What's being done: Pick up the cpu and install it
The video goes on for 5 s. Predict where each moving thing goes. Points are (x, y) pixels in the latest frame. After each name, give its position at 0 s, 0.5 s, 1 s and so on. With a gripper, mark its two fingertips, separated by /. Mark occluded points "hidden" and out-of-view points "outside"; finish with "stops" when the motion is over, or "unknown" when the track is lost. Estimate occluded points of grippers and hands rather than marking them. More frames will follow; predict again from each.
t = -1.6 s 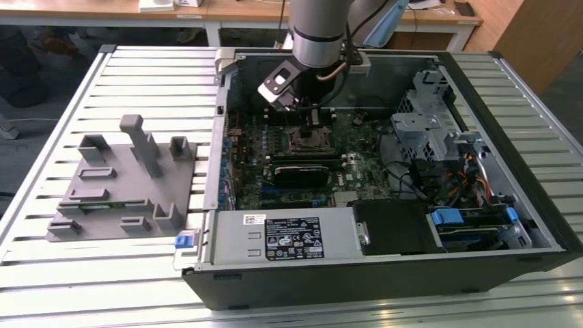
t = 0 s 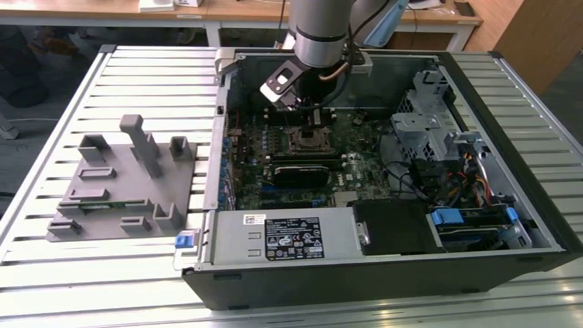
gripper: (306, 139)/(306, 139) (307, 136)/(306, 136) (307, 129)/(307, 129) (309, 122)/(309, 122) (310, 111)/(310, 111) stops

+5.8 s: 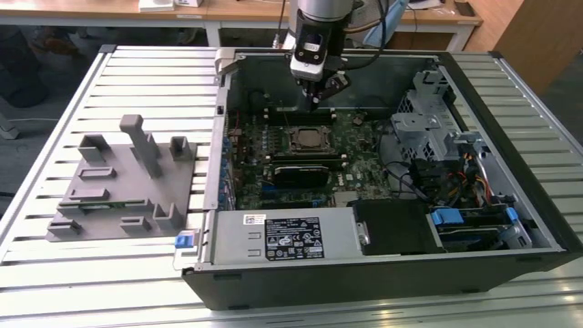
gripper: (311, 113)/(311, 113) (311, 113)/(311, 113) (311, 113)/(311, 113) (311, 113)/(311, 113) (311, 113)/(311, 113) (311, 113)/(311, 113) (311, 113)/(311, 113) (311, 113)/(311, 113) (311, 114)/(311, 114) (306, 114)/(305, 114) (298, 115)/(297, 115)

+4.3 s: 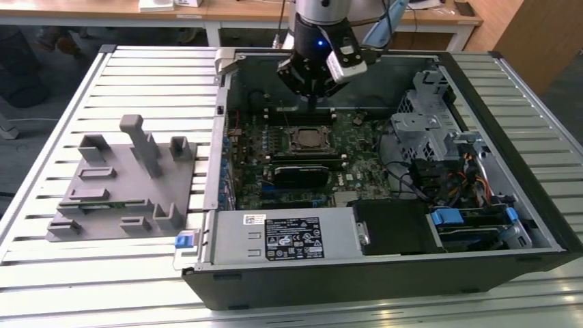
metal CPU socket locking lever: (286, 117) (286, 117) (286, 117) (286, 117) (286, 117) (286, 117) (286, 117) (286, 117) (288, 116) (295, 117) (305, 119)
gripper: (309, 114)/(309, 114) (299, 115)/(299, 114) (298, 115)/(297, 115) (291, 116)/(290, 116) (282, 117)/(282, 117) (277, 117)/(277, 117) (275, 114)/(275, 114) (275, 112)/(275, 112) (279, 111)/(279, 111) (289, 111)/(289, 111) (301, 111)/(300, 111)

